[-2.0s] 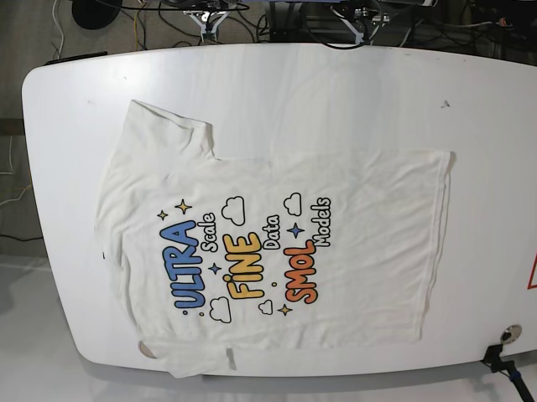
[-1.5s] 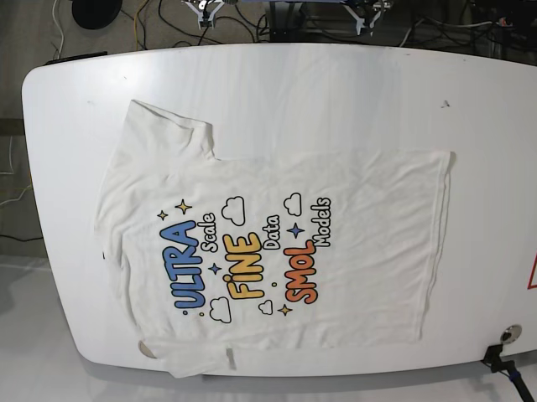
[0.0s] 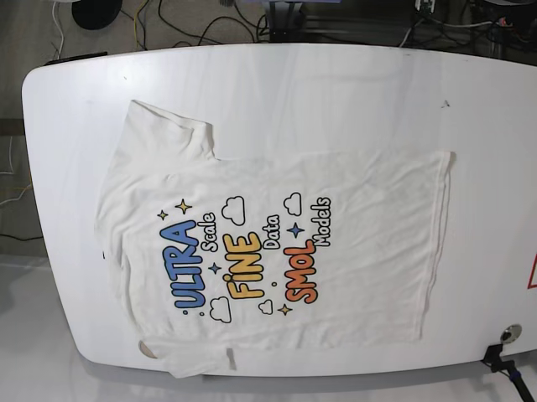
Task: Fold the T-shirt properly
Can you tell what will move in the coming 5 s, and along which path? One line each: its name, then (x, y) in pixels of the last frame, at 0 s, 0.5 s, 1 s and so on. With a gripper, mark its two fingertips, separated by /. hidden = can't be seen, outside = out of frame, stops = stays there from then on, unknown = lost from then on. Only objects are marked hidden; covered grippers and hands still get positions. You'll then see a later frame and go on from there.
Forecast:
robot's left gripper: outside (437, 0)/outside (467, 51)/(467, 51) (449, 72)/(445, 70) (450, 99)/(444, 97) (453, 113)/(447, 112) (464, 121)/(455, 119) (464, 120)/(454, 119) (468, 124)/(459, 122) stops
robot's right gripper: outside outside (106, 52)/(106, 52) (104, 100)/(98, 101) (104, 109)/(83, 114) (101, 108)/(82, 110) (105, 120)/(86, 121) (140, 116)/(122, 118) (143, 121)/(125, 122) (156, 120)/(137, 122) (148, 117)/(130, 117)

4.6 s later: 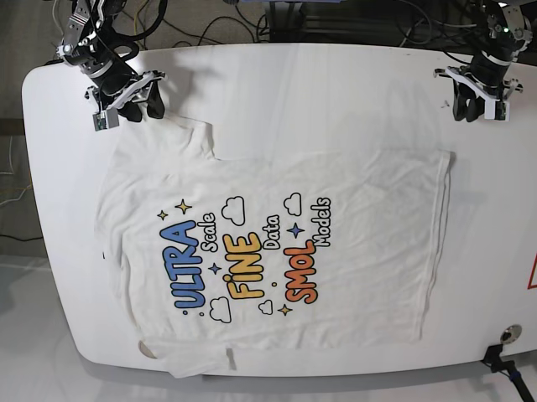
white printed T-shirt: (265, 245) (263, 242) (256, 234) (253, 232) (245, 224) stops
robot's left gripper: (469, 123)/(460, 122) (469, 125)/(459, 123) (467, 124)/(458, 123) (465, 122)/(456, 121) (462, 118)/(453, 117) (468, 115)/(461, 115) (464, 128)/(455, 127) (464, 138)/(456, 138) (463, 146)/(454, 146) stops
robot's right gripper: (159, 121)/(141, 123) (145, 116)/(128, 115) (133, 109)/(116, 109) (130, 106)/(113, 106) (107, 105)/(101, 104) (108, 108)/(103, 108) (114, 110)/(90, 109) (111, 117)/(86, 117) (114, 125)/(89, 124) (107, 128)/(84, 127) (116, 127)/(95, 126)

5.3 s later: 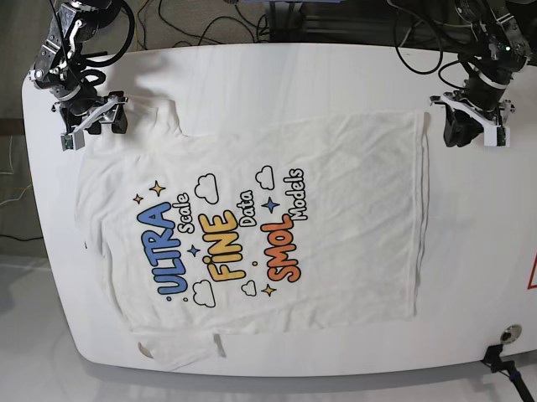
white printed T-shirt: (245, 224) (245, 224) (245, 224) (244, 224) (244, 224) (252, 200) (259, 175) (262, 172) (264, 176) (267, 189) (270, 201)
robot's left gripper: (461, 148)/(453, 148) (448, 131)/(430, 128) (437, 134)/(418, 132) (423, 152)/(406, 152) (406, 151)/(405, 151) (408, 129)/(408, 129) (440, 92)/(439, 92) (441, 83)/(440, 83) (450, 86)/(449, 86) (452, 120)/(451, 120) (454, 141)/(453, 141)
robot's right gripper: (122, 130)/(101, 129) (114, 129)/(107, 128) (110, 130)/(109, 129) (110, 130)/(109, 130) (111, 133)/(110, 133) (101, 119)/(100, 119) (87, 104)/(85, 104) (87, 101)/(86, 101) (90, 108)/(89, 108) (92, 141)/(91, 141) (101, 170)/(100, 171)

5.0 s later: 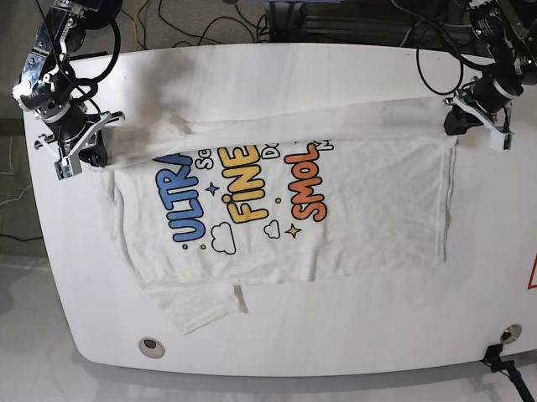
robot's left gripper: (454, 141)/(453, 141) (452, 162)/(452, 162) (451, 152)/(443, 153) (479, 155)/(463, 160) (459, 141)/(448, 144) (459, 134)/(448, 136) (462, 138)/(450, 141) (454, 141)/(453, 142) (450, 141)/(449, 141) stops
robot's right gripper: (101, 170)/(100, 171) (98, 198)/(97, 198) (96, 205)/(84, 205) (98, 202)/(74, 204) (112, 176)/(87, 179) (99, 165)/(74, 168) (103, 164)/(78, 166) (103, 164)/(78, 166) (104, 161)/(80, 162) (110, 143)/(89, 141) (115, 144)/(95, 141)

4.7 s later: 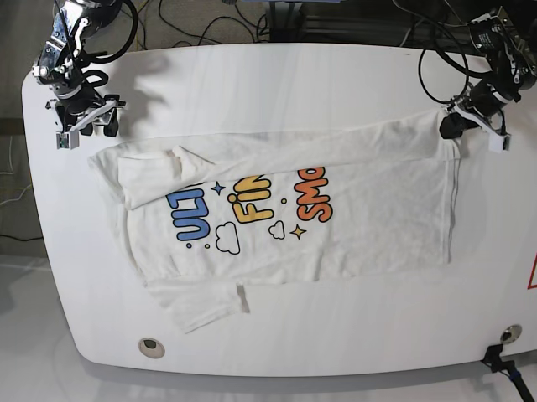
white printed T-shirt: (274, 210) (274, 210) (274, 210) (270, 187) (247, 160) (233, 143) stops
robot's left gripper: (449, 141)/(448, 141) (448, 139)/(448, 139) (449, 139)/(448, 139) (451, 126)/(451, 126) (486, 83)/(486, 83) (482, 82)/(482, 82) (485, 84)/(485, 85) (478, 90)/(478, 90) (459, 103)/(446, 103) (454, 95)/(439, 92) (423, 83)/(404, 78)
robot's right gripper: (113, 139)/(92, 136) (121, 148)/(101, 145) (142, 159)/(127, 159) (129, 138)/(128, 138) (87, 106)/(86, 106) (116, 113)/(114, 113) (105, 112)/(103, 112) (92, 110)/(91, 110) stops

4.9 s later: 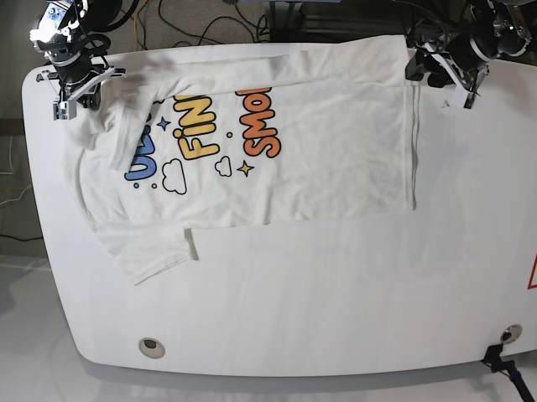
white printed T-shirt: (237, 144) (237, 144) (237, 144) (244, 145) (253, 146) (273, 147) (279, 143) (284, 141) (287, 142) stops
robot's left gripper: (428, 87)/(409, 81) (419, 77)/(399, 72) (401, 80)/(389, 77) (396, 76)/(394, 76) (422, 86)/(420, 85) (449, 95)/(447, 95) (457, 97)/(455, 97) (461, 89)/(459, 89) (480, 104)/(469, 100) (488, 95)/(477, 92) (498, 109)/(487, 106)
robot's right gripper: (93, 109)/(92, 109) (93, 109)/(92, 109) (93, 110)/(92, 110) (93, 110)/(92, 110) (107, 103)/(106, 103) (125, 97)/(124, 97) (134, 82)/(132, 82) (138, 82)/(135, 81) (149, 77)/(116, 74) (138, 83)/(104, 81) (137, 87)/(103, 85)

